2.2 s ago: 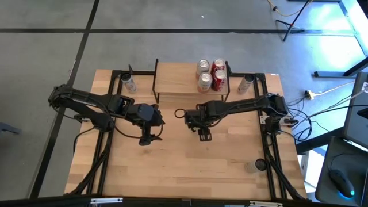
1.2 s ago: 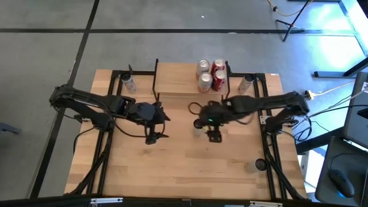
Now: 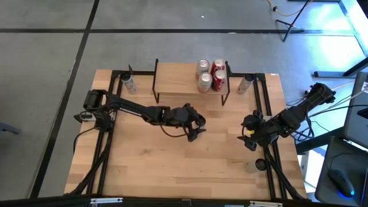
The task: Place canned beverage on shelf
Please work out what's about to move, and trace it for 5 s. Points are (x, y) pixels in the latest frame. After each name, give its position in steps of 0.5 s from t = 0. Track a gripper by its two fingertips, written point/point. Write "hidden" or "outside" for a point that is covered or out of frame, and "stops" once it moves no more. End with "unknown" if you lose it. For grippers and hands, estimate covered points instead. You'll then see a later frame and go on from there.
slim silver can with black top: (199, 127) (200, 128) (199, 128) (199, 128) (197, 125) (188, 89) (185, 74) (185, 68) stops
robot's left gripper: (202, 118)/(205, 130) (206, 115)/(209, 128) (202, 119)/(204, 132) (200, 120)/(204, 131) (199, 118)/(202, 125) (187, 80)/(193, 87) (181, 60)/(188, 64) (182, 60)/(189, 64) (184, 60)/(192, 64) (184, 61)/(192, 65) (182, 57)/(193, 64)

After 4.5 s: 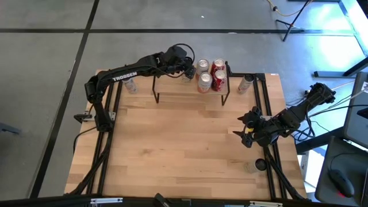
slim silver can with black top: (256, 166) (256, 166) (256, 166) (256, 166) (256, 166) (256, 166) (256, 166) (256, 166) (252, 166) (236, 155) (212, 138)
robot's left gripper: (184, 61)/(192, 65) (182, 57)/(193, 64) (177, 57)/(187, 68) (181, 83)/(187, 98) (184, 111)/(187, 128) (185, 123)/(188, 138) (184, 128)/(186, 144) (183, 128)/(186, 144) (187, 128)/(189, 143) (181, 126)/(183, 143) (170, 131)/(170, 146)
robot's right gripper: (233, 131)/(238, 120) (234, 133)/(238, 121) (237, 141)/(239, 128) (236, 140)/(237, 126) (239, 153)/(242, 139) (257, 166)/(262, 154) (259, 169)/(269, 160) (255, 168)/(266, 161) (254, 169)/(259, 162) (233, 158)/(235, 148) (210, 138)/(212, 129)

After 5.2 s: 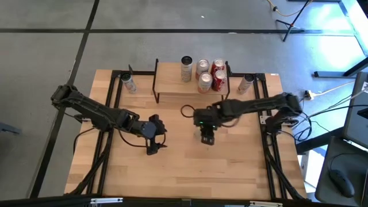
slim silver can with black top: (202, 131) (200, 131) (197, 130) (196, 130) (196, 129) (196, 129) (194, 115) (187, 91) (187, 82) (189, 80) (190, 79)
robot's left gripper: (167, 132)/(167, 146) (166, 131)/(167, 144) (166, 130)/(167, 143) (179, 121)/(180, 134) (193, 121)/(194, 134) (198, 122)/(200, 133) (202, 117)/(204, 125) (189, 80)/(194, 89) (187, 73)/(192, 80) (191, 70)/(196, 77) (191, 70)/(196, 78)
robot's right gripper: (203, 134)/(205, 126) (197, 133)/(199, 125) (195, 134)/(197, 123) (206, 130)/(207, 118) (225, 136)/(228, 123) (232, 136)/(235, 124) (230, 133)/(234, 121) (229, 128)/(233, 116) stops

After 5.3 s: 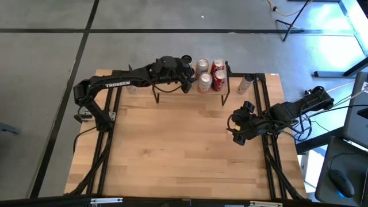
slim silver can with black top: (129, 83) (129, 83) (129, 83) (129, 83) (129, 83) (129, 83) (129, 83) (131, 83) (135, 79) (148, 67) (161, 60)
robot's left gripper: (190, 70)/(197, 79) (184, 63)/(191, 72) (146, 58)/(156, 65) (132, 63)/(144, 68) (123, 72)/(135, 72) (122, 73)/(133, 73) (122, 78)/(134, 78) (125, 81)/(133, 82) (128, 72)/(135, 74) (131, 52)/(139, 54) (156, 53)/(163, 56)
robot's right gripper: (227, 128)/(232, 116) (227, 128)/(231, 116) (227, 128)/(231, 116) (227, 128)/(232, 116) (236, 126)/(238, 113) (236, 112)/(241, 100) stops

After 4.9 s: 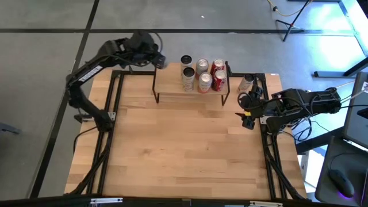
slim silver can with black top: (159, 58) (168, 65) (173, 70) stops
robot's left gripper: (150, 51)/(158, 54) (165, 60)/(172, 64) (168, 63)/(174, 67) (167, 63)/(176, 69) (167, 63)/(176, 68) (166, 62)/(177, 68) (146, 49)/(156, 57) (129, 49)/(139, 58) (131, 52)/(141, 62) stops
robot's right gripper: (236, 113)/(240, 100) (235, 113)/(239, 101) (235, 113)/(239, 101) (235, 113)/(239, 101) (235, 113)/(239, 101) (235, 113)/(239, 101) (240, 86)/(249, 77) (242, 77)/(254, 75) (244, 74)/(255, 75) (245, 75)/(256, 75) (242, 79)/(253, 79)

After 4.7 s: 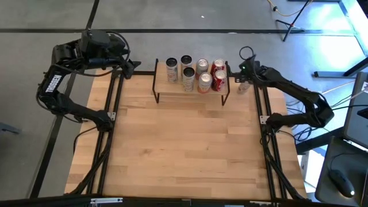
slim silver can with black top: (246, 84) (244, 84) (239, 94) (234, 104) (226, 114) (206, 119) (203, 121) stops
robot's left gripper: (131, 52)/(141, 62) (131, 52)/(141, 62) (131, 51)/(141, 61) (131, 51)/(141, 62) (134, 59)/(143, 70) (159, 83)/(164, 96) (168, 108)/(173, 119) (169, 124)/(175, 136) (171, 127)/(177, 138) (173, 121)/(179, 133) (190, 117)/(195, 129)
robot's right gripper: (245, 75)/(256, 76) (242, 80)/(251, 80) (244, 83)/(253, 82) (241, 97)/(248, 94) (225, 114)/(230, 108) (203, 118)/(206, 110) (202, 122)/(205, 114) (200, 120)/(206, 114) (197, 122)/(204, 113) (204, 119)/(211, 109) (219, 118)/(227, 107)

